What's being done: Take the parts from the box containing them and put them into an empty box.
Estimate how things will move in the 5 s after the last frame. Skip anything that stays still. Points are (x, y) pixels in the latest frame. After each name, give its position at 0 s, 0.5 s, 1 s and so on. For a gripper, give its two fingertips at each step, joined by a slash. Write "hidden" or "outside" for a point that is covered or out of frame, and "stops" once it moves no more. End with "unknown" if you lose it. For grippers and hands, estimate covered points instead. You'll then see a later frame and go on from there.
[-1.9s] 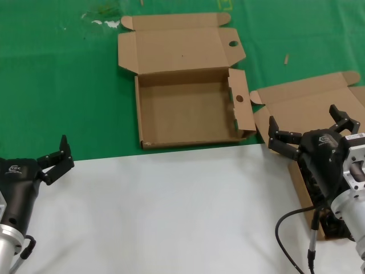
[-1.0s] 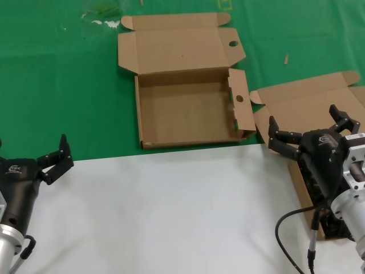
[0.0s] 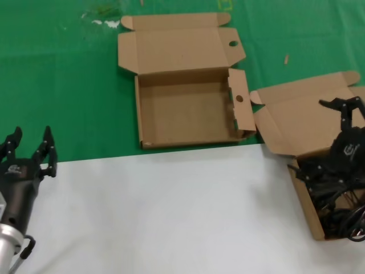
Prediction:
bundled black power cable: (358, 221) (358, 221) (358, 221) (358, 221) (358, 221) (358, 221) (359, 219) (358, 213) (352, 193) (305, 151) (234, 98)
robot's left gripper: (18, 129)/(46, 129) (26, 128)/(39, 127) (31, 127)/(35, 127) stops
robot's right gripper: (289, 168)/(319, 108) (331, 205)/(324, 141) (361, 220)/(339, 161) outside/(355, 179) outside/(354, 186) outside/(354, 196) outside/(354, 210) outside/(360, 210) (364, 196)/(362, 192) (321, 149)/(320, 145) (245, 92)/(243, 88)

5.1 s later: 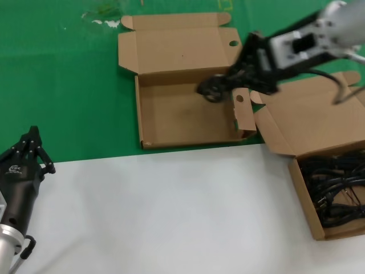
bundled black power cable: (220, 88) (182, 90) (177, 104) (178, 107) stops
robot's left gripper: (31, 127)/(34, 127) (31, 127)/(34, 127) (31, 127)/(34, 127) (31, 127)/(34, 127) (31, 127)/(34, 127) (29, 127)/(36, 127) (19, 129)/(45, 129) (5, 133)/(56, 132) outside/(61, 135) stops
robot's right gripper: (229, 85)/(227, 81) (185, 87)/(184, 83) (173, 97)/(171, 94) (176, 103)/(172, 92) (181, 117)/(175, 86) (175, 125)/(170, 76) (160, 125)/(171, 65) (165, 115)/(195, 61) (192, 108)/(239, 68) (238, 111)/(293, 90) (267, 119)/(325, 107)

